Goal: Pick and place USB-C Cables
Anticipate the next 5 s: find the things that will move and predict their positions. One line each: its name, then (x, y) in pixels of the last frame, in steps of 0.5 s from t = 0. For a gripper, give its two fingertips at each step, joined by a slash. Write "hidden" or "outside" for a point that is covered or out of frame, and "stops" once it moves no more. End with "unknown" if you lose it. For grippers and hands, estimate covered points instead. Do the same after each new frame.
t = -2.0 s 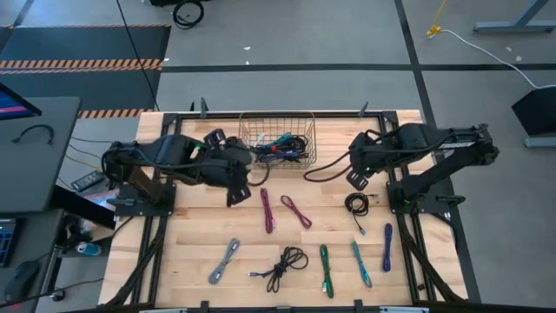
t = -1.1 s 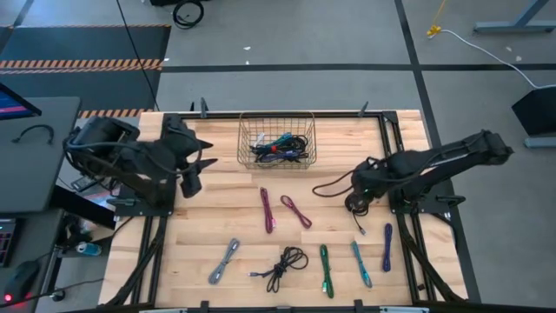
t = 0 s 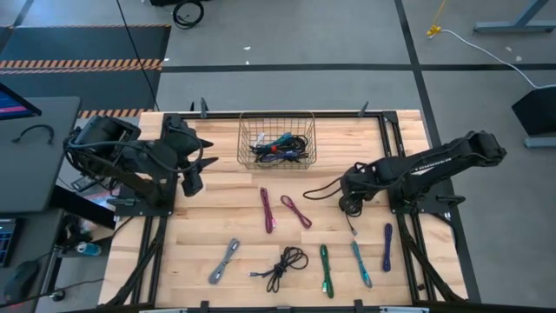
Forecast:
black coiled cable: (351, 208) (350, 206) (350, 205) (350, 205) (323, 188) (318, 131) (306, 126) (290, 135) (287, 140) (291, 140) (293, 138)
robot's right gripper: (350, 202)/(357, 196) (350, 200)/(358, 194) (351, 205)/(358, 199) (354, 201)/(355, 201) (325, 187)/(325, 186) (318, 121)/(318, 120) (296, 108)/(296, 108) (281, 132)/(282, 131) (286, 136)/(287, 136) (294, 126)/(295, 125) (299, 120)/(299, 119)

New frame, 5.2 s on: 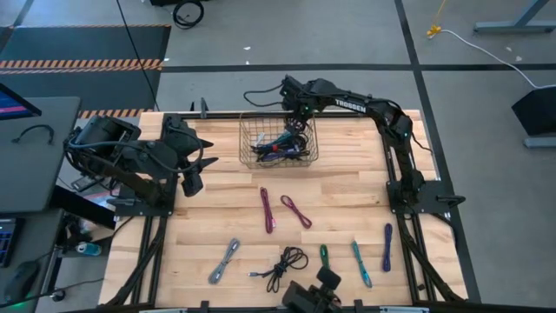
robot's left gripper: (213, 145)/(218, 158) (213, 145)/(218, 158) (213, 145)/(218, 158) (213, 145)/(218, 158) (213, 145)/(218, 158) (217, 153)/(222, 165) (207, 189)/(215, 198) (214, 224)/(224, 228) (218, 252)/(227, 255) (223, 254)/(230, 258) (229, 260)/(234, 264)
robot's right gripper: (299, 119)/(299, 118) (294, 122)/(294, 122) (304, 135)/(304, 135) (301, 138)/(302, 136) (299, 137)/(303, 131) (295, 125)/(300, 117) (319, 98)/(325, 88) (334, 93)/(340, 82) (330, 95)/(335, 85) stops

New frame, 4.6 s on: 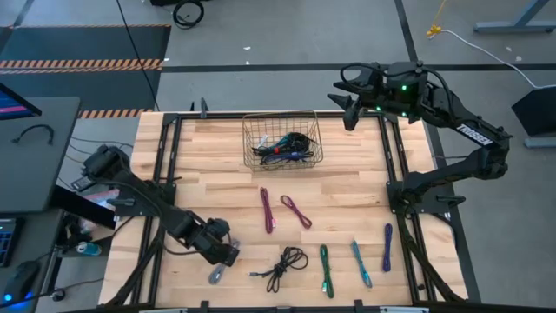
gray bundled cable: (224, 261) (227, 262) (226, 261) (226, 261) (226, 261) (226, 261) (229, 255) (235, 239) (250, 180) (260, 142) (267, 142)
robot's left gripper: (223, 255)/(230, 259) (229, 260)/(234, 264) (230, 252)/(233, 255) (231, 250)/(235, 254) (226, 248)/(234, 255) (224, 257)/(233, 264) (225, 257)/(233, 264) (234, 253)/(235, 254) (247, 182)/(247, 183) (259, 121)/(259, 122) (276, 131)/(276, 132)
robot's right gripper: (328, 95)/(334, 85) (327, 96)/(332, 86) (327, 97)/(332, 87) (326, 100)/(330, 90) (326, 100)/(330, 90) (326, 100)/(330, 89) (326, 100)/(330, 89) (326, 99)/(330, 89) (325, 98)/(330, 88) (324, 87)/(329, 76) (325, 82)/(330, 71)

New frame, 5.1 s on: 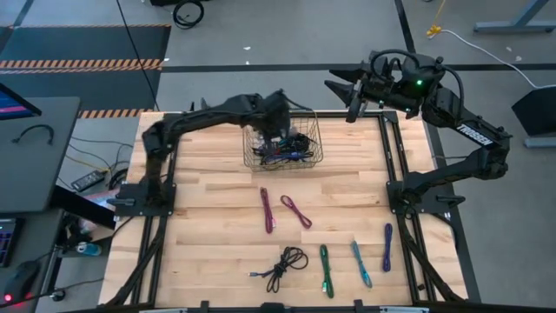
robot's left gripper: (278, 133)/(278, 134) (278, 149)/(278, 149) (276, 152)/(276, 153) (279, 141)/(281, 151) (261, 123)/(263, 134) (240, 102)/(246, 112) (235, 98)/(241, 109) stops
robot's right gripper: (325, 82)/(330, 71) (325, 81)/(330, 71) (325, 80)/(330, 69) (325, 81)/(330, 70) (344, 106)/(346, 96) (348, 177)/(352, 170) (360, 221)/(368, 214) (377, 254)/(388, 251) (384, 261)/(395, 260) (383, 259)/(393, 257) (384, 255)/(393, 254)

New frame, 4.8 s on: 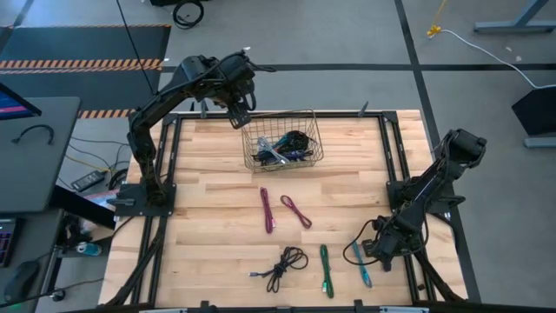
dark purple bundled cable: (387, 247) (385, 246) (355, 220) (330, 187) (321, 160) (317, 153) (314, 151) (318, 139) (320, 138) (321, 144) (322, 149)
robot's left gripper: (236, 98)/(242, 109) (236, 99)/(242, 109) (237, 101)/(244, 112) (256, 123)/(260, 134) (281, 137)/(282, 150) (303, 144)/(302, 155) (309, 143)/(306, 155) (326, 135)/(323, 148) (325, 126)/(323, 139) (324, 133)/(321, 144) (322, 130)/(319, 142)
robot's right gripper: (383, 256)/(393, 255) (385, 258)/(387, 257) (344, 230)/(345, 230) (319, 184)/(320, 183) (314, 160)/(314, 159) (313, 169)/(313, 168) (311, 156)/(312, 155) (307, 146)/(307, 145) (307, 160)/(307, 159) (324, 165)/(324, 164) (318, 165)/(319, 164)

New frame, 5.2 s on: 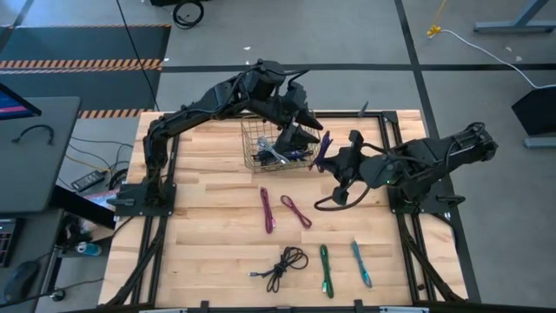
dark purple bundled cable: (322, 151) (321, 145) (323, 139) (323, 135) (319, 135) (316, 136) (315, 136) (314, 131) (300, 122) (250, 121) (273, 124)
robot's left gripper: (322, 130)/(319, 142) (322, 135)/(318, 147) (320, 137)/(316, 149) (323, 134)/(318, 147) (325, 129)/(321, 142) (325, 130)/(322, 142) (324, 140)/(324, 142) (325, 137)/(325, 139) (315, 125)/(315, 126) (263, 118)/(263, 120) (283, 123)/(283, 125)
robot's right gripper: (318, 162)/(318, 161) (317, 153)/(317, 152) (322, 145)/(323, 144) (316, 145)/(317, 144) (311, 148)/(311, 147) (308, 151)/(308, 150) (308, 151)/(309, 150) (309, 146)/(313, 138) (323, 140)/(331, 126) (344, 131)/(352, 118) (341, 136)/(347, 122)

